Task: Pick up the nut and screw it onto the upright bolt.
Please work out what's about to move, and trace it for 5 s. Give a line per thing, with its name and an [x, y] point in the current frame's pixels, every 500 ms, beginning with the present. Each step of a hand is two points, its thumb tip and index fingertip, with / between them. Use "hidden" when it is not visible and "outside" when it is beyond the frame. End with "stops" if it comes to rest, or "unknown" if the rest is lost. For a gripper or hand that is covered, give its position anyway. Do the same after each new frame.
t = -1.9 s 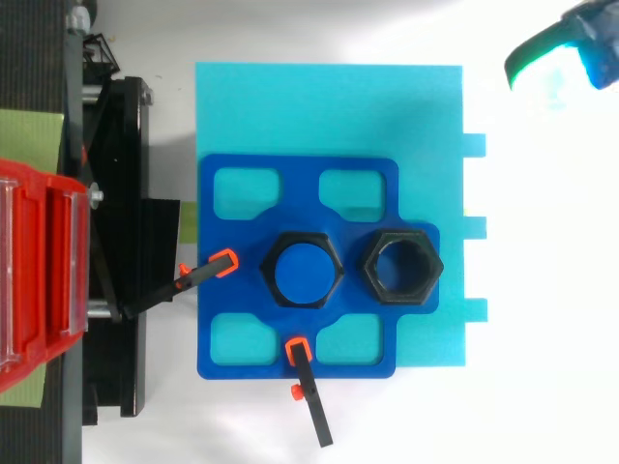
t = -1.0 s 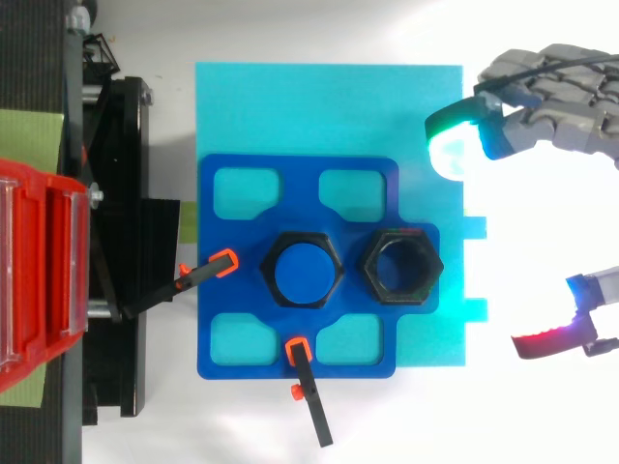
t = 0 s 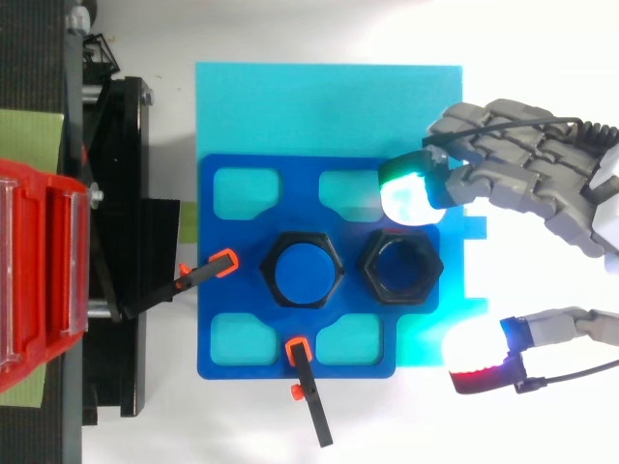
five-fingered robot hand: [467, 346]/[403, 201] [455, 348]/[394, 208] [453, 338]/[398, 205] [450, 315]/[406, 178] [448, 321]/[407, 183] [446, 334]/[406, 197] [443, 320]/[404, 192] [430, 317]/[392, 192] [425, 318]/[387, 194] [423, 320]/[383, 196] [421, 331]/[369, 213]

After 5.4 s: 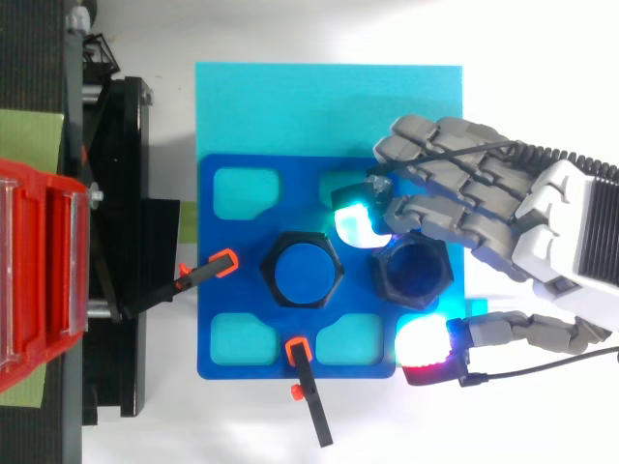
five-fingered robot hand: [419, 340]/[357, 227] [418, 335]/[354, 224] [420, 331]/[360, 217] [429, 328]/[373, 210] [446, 328]/[395, 202] [463, 328]/[417, 195] [468, 334]/[425, 195] [459, 339]/[421, 198] [458, 339]/[428, 192] [466, 345]/[443, 191] [462, 331]/[448, 184]

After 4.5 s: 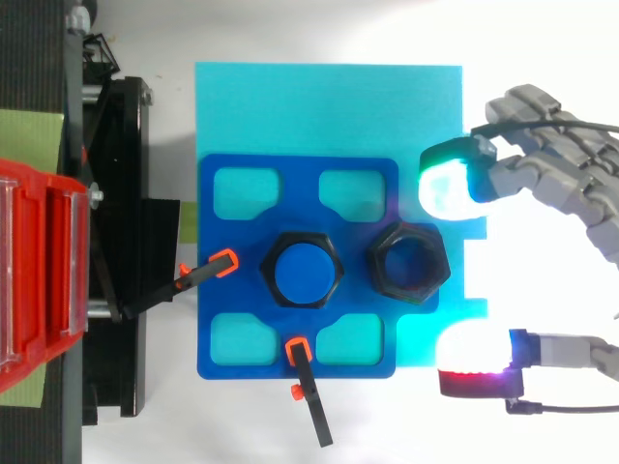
black hex nut: [409, 262] [409, 262] [409, 262] [409, 262] [410, 265] [411, 270] [413, 275] [415, 278] [418, 279] [421, 281] [422, 285]
five-fingered robot hand: [466, 345]/[443, 191] [462, 331]/[448, 184] [451, 327]/[440, 184] [441, 336]/[429, 192] [437, 344]/[425, 201] [435, 347]/[423, 210] [432, 349]/[420, 219] [432, 348]/[424, 221] [433, 345]/[428, 223] [433, 342]/[433, 224] [440, 350]/[432, 222]

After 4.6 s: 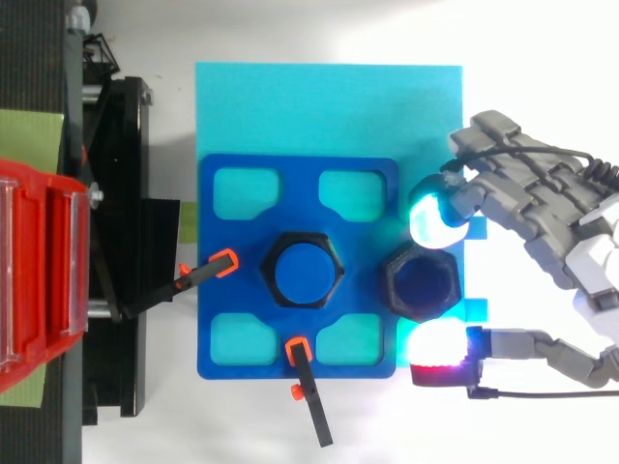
black hex nut: [422, 281] [422, 286] [422, 292] [406, 292] [351, 305] [317, 294] [304, 279] stops
five-fingered robot hand: [433, 341]/[434, 224] [441, 353]/[431, 222] [449, 364]/[428, 220] [444, 371]/[408, 209] [401, 389]/[349, 218] [353, 366]/[311, 217] [340, 347]/[295, 203] [339, 343]/[293, 204] [338, 340]/[291, 205] stops

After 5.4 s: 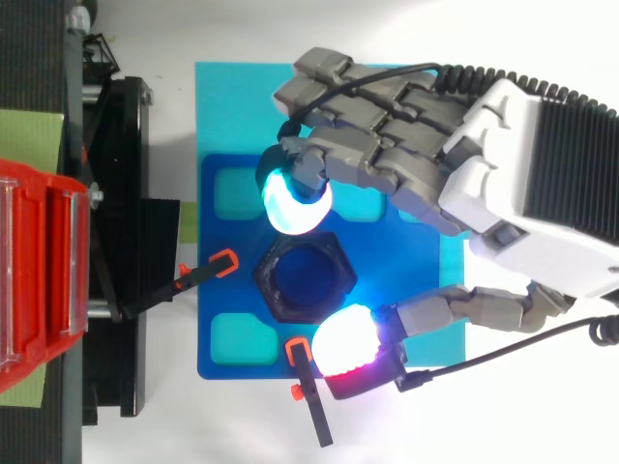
five-fingered robot hand: [341, 338]/[294, 205] [338, 337]/[294, 204] [335, 335]/[294, 204] [333, 350]/[285, 218] [333, 349]/[277, 219] [336, 343]/[263, 211] [334, 347]/[240, 199] [331, 367]/[233, 210] [337, 376]/[241, 230] [345, 379]/[258, 237] [367, 363]/[293, 226]

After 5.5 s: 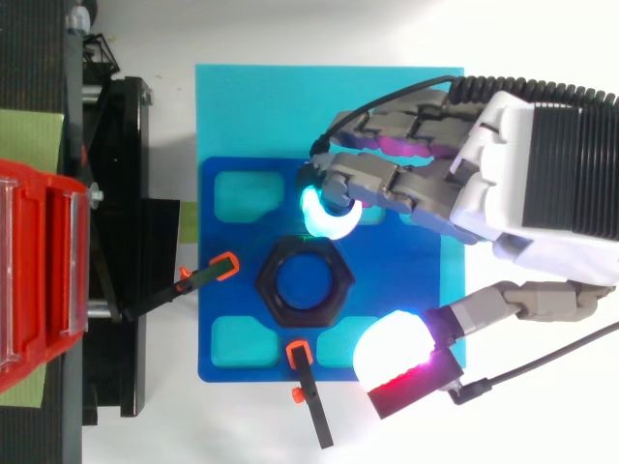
five-fingered robot hand: [389, 348]/[329, 216] [416, 351]/[365, 233] [440, 350]/[379, 231] [399, 375]/[284, 245] [366, 386]/[226, 266] [375, 346]/[244, 241] [381, 325]/[256, 229] [382, 320]/[268, 223] [384, 313]/[287, 215] [394, 307]/[327, 218] [408, 307]/[369, 231]

